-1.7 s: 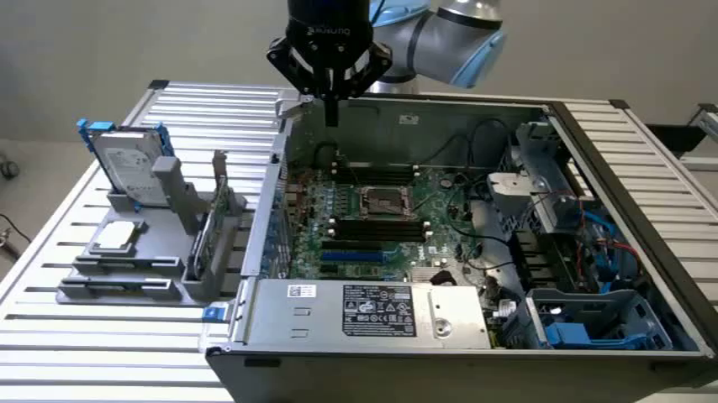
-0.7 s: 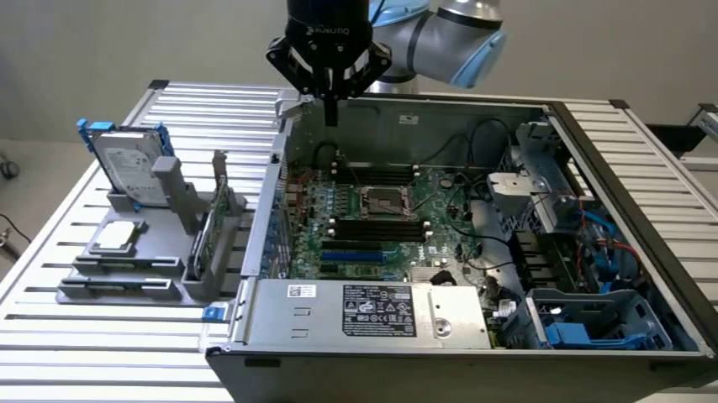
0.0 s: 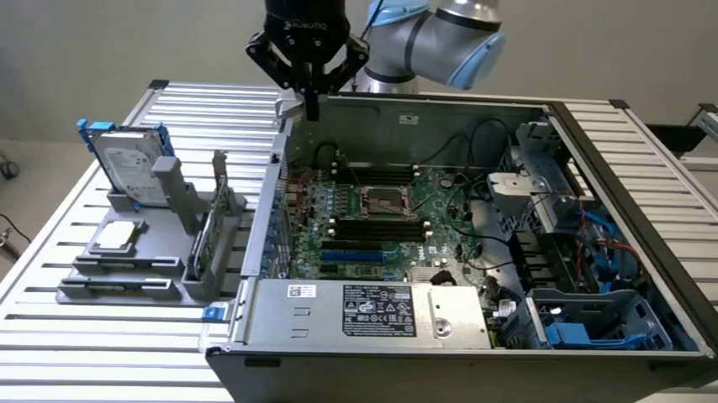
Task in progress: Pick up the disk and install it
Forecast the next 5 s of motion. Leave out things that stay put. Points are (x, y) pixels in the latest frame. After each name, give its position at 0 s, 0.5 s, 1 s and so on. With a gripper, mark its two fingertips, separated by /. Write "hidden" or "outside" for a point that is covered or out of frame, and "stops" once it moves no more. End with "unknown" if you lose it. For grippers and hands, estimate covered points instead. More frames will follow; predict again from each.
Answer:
gripper: (313, 115)/(312, 115) (294, 114)/(293, 114) (275, 114)/(274, 114) (256, 113)/(256, 113) (237, 113)/(237, 113) (219, 113)/(218, 113) (200, 112)/(199, 112) (182, 111)/(181, 111) (166, 108)/(165, 108) (153, 105)/(152, 105) (141, 101)/(140, 101)

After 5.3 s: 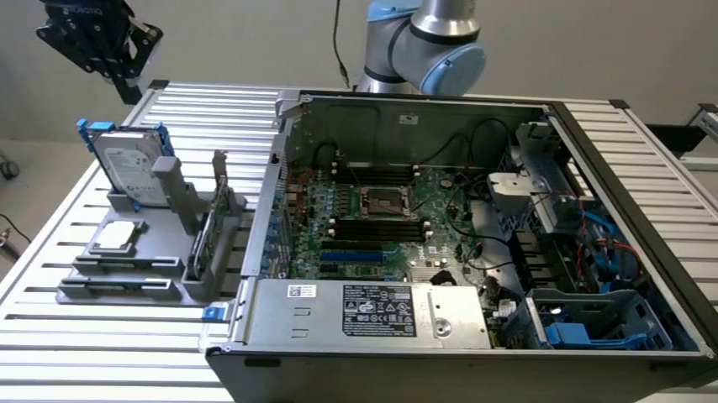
gripper: (133, 99)/(133, 99) (121, 96)/(120, 96) (109, 93)/(109, 93) (98, 90)/(98, 90) (92, 89)/(92, 89) stops

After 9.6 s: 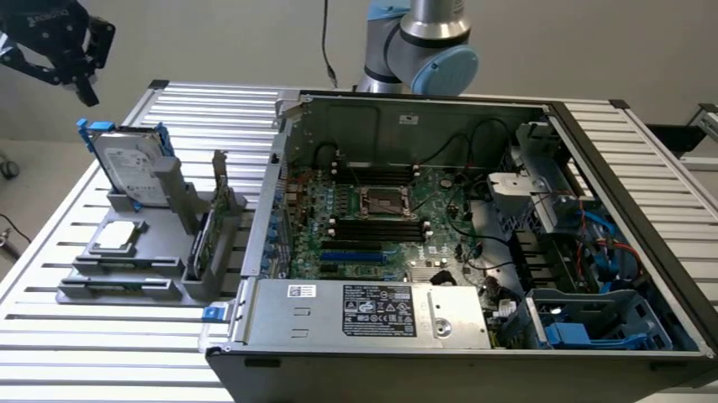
gripper: (90, 101)/(89, 102) (90, 103)/(90, 103) (90, 104)/(90, 104) (90, 106)/(90, 106) (90, 107)/(90, 107) (91, 109)/(90, 109) (91, 110)/(91, 110) (92, 112)/(92, 112) (94, 112)/(94, 112) (98, 110)/(92, 118) (103, 110)/(91, 126)

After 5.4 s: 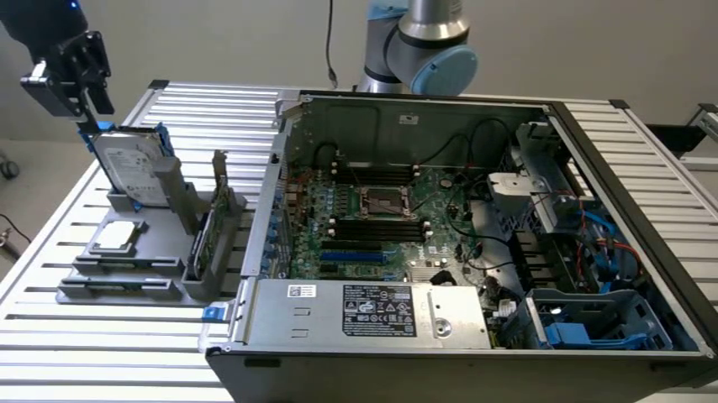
gripper: (105, 113)/(92, 131) (108, 118)/(95, 137) (111, 122)/(98, 141) (113, 127)/(101, 146) (117, 129)/(105, 148) (118, 131)/(107, 150) (115, 131)/(104, 150) stops

